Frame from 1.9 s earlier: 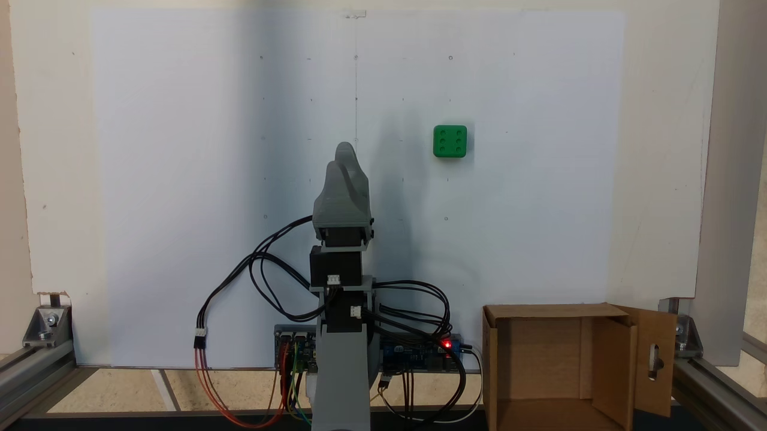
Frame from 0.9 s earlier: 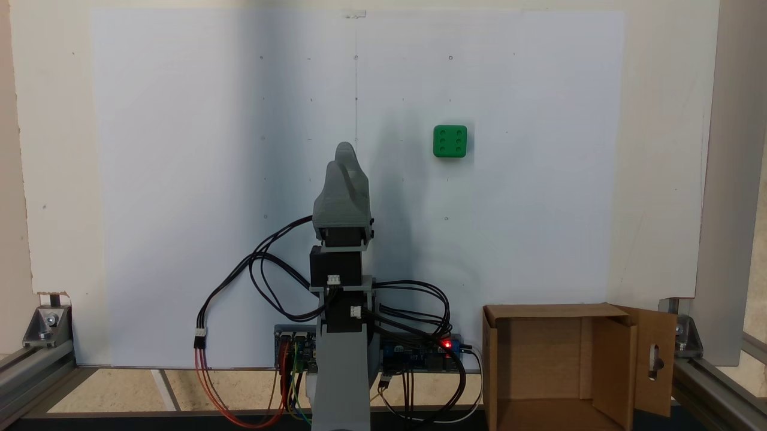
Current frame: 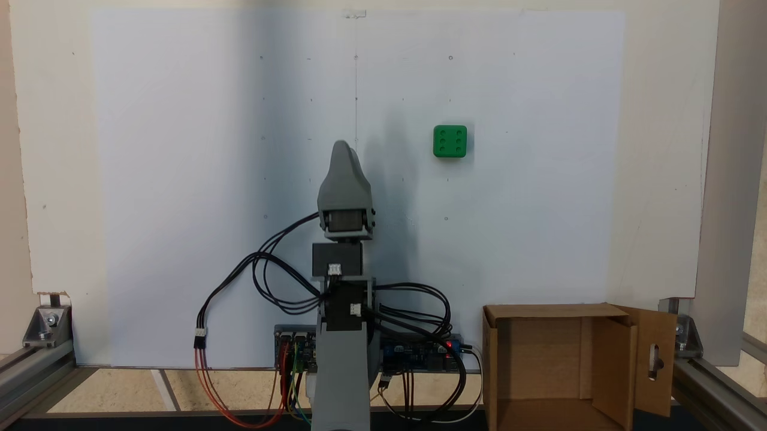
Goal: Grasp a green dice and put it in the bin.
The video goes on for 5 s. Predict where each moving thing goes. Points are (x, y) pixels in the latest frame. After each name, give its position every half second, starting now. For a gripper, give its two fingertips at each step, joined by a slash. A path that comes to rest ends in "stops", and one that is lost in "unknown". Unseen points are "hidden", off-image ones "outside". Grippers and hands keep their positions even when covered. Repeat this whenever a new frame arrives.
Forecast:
gripper: (323, 160)/(333, 151) (355, 101)/(361, 122) (447, 128)/(430, 171) (473, 151)/(462, 204) (448, 104)/(449, 161) (450, 68)/(454, 125) (449, 63)/(452, 120) (450, 67)/(452, 121) (455, 64)/(456, 116) (462, 77)/(460, 127) (468, 76)/(460, 125)

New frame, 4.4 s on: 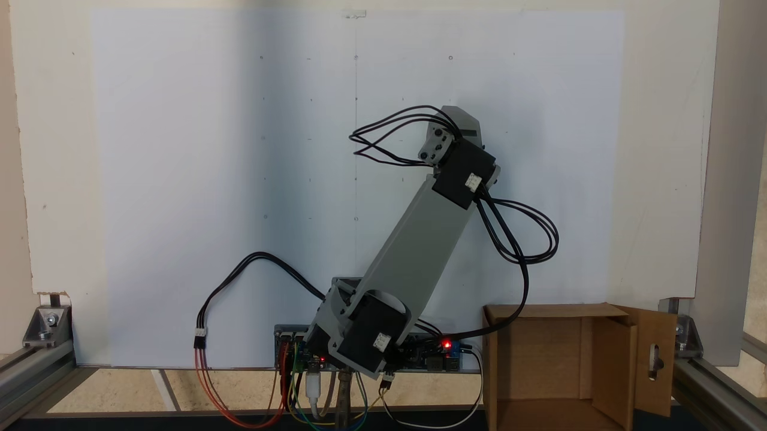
gripper: (459, 75)/(458, 126) (466, 79)/(459, 129) (466, 70)/(458, 119) (454, 68)/(449, 118) (461, 69)/(457, 117) (460, 77)/(457, 118) (457, 95)/(455, 117) (513, 116)/(505, 141) (639, 262)/(615, 273) (629, 361)/(603, 363) (621, 362)/(581, 364)

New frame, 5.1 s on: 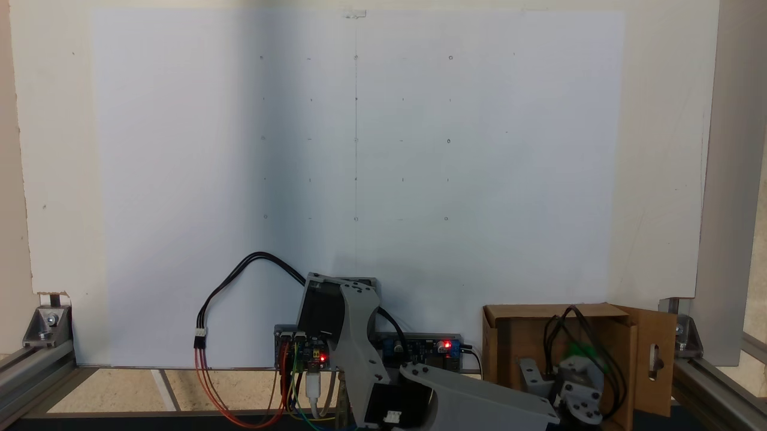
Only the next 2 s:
green dice: (585, 360) (563, 361) (554, 362) stops
gripper: (635, 363)/(584, 365) (727, 283)/(663, 275) (443, 27)/(422, 67) (331, 96)/(333, 114) (335, 134)/(337, 129)

